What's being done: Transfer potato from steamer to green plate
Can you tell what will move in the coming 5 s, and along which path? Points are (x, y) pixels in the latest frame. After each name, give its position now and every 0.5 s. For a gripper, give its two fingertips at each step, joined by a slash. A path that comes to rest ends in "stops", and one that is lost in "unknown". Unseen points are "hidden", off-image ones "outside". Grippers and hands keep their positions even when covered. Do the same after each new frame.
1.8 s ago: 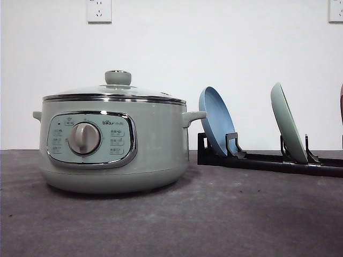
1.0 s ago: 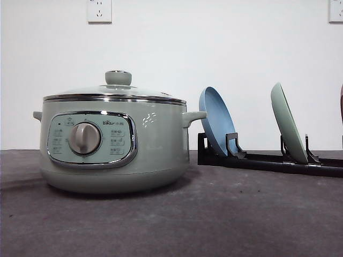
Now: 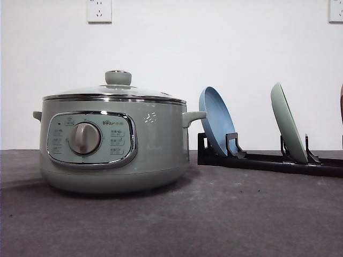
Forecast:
green plate: (289, 123) (289, 123) (289, 123) (289, 123) (289, 123) (289, 123) (289, 123) (289, 123) (289, 123) (288, 122) (283, 63)
robot's right gripper: outside outside outside outside outside/(287, 23) (257, 45)/(280, 60) (263, 81)/(279, 89) (265, 84)/(276, 90) (266, 85)/(272, 88) (266, 90)/(266, 90) (261, 33)/(261, 33)

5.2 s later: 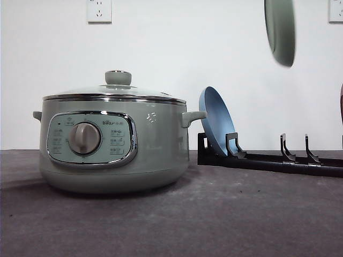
green plate: (279, 25) (299, 4) (304, 47) (299, 128) (295, 186) (292, 209) (290, 213) stops
robot's left gripper: outside outside outside outside outside outside outside outside outside outside (100, 31)/(131, 13)
robot's right gripper: outside outside outside (272, 118)/(272, 118) (264, 207)/(264, 207) (250, 245)/(269, 218) (225, 116)/(260, 125) outside/(328, 23) outside outside outside

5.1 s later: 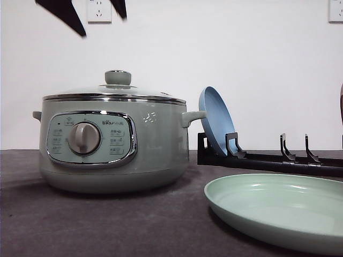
glass steamer lid: (115, 91) (115, 91) (115, 91) (115, 91) (115, 80) (111, 56) (101, 46) (53, 48) (10, 50) (4, 51) (3, 51)
robot's left gripper: (105, 44)/(135, 31) (121, 87)/(149, 79) (128, 97)/(151, 91) (134, 96)/(139, 95) (136, 92)/(136, 92) (134, 41)/(134, 41) (121, 44)/(121, 44) (71, 46)/(71, 46) (25, 50)/(25, 50) (18, 50)/(18, 50) (16, 50)/(16, 50)

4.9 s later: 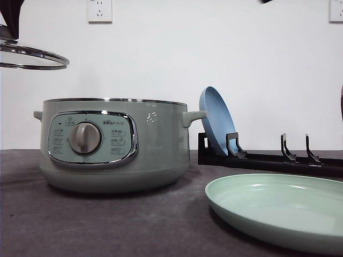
orange-brown potato: hidden hidden hidden hidden hidden hidden (156, 19) hidden (342, 58) (331, 103) (310, 172)
robot's right gripper: outside (136, 8)/(164, 35) (84, 82)/(114, 93) (82, 129)/(111, 133) (87, 141)/(111, 142) (97, 147)/(105, 148) (124, 46)/(132, 50) outside outside (314, 124)/(327, 130) (280, 182)/(293, 187)

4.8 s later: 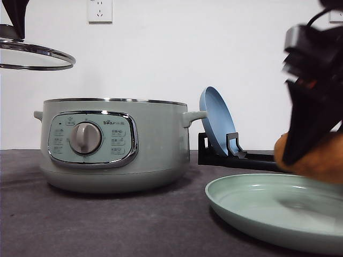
glass steamer lid: (9, 51) (9, 51) (9, 51) (9, 51) (11, 50) (23, 50) (57, 47) (104, 42) (104, 51) (107, 77) (110, 85)
orange-brown potato: (315, 157) (303, 194) (301, 194) stops
robot's left gripper: (23, 50)/(23, 50) (23, 50)/(23, 50) (23, 50)/(23, 50) (23, 50)/(23, 50) (26, 50)/(26, 50) (30, 50)/(30, 50) (72, 47)/(72, 47) (123, 38)/(123, 38) (125, 49)/(125, 49) (130, 75)/(130, 75) (132, 85)/(132, 85)
robot's right gripper: (289, 162)/(302, 167) (274, 201)/(287, 205) (264, 195)/(295, 204) (257, 38)/(289, 61) outside outside stops

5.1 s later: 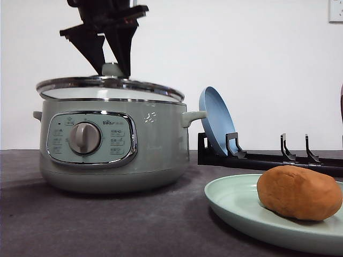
robot's left gripper: (133, 88)/(133, 88) (137, 93)/(137, 93) (136, 95)/(136, 95) (122, 98)/(149, 93) (112, 58)/(143, 49) outside outside outside outside outside outside

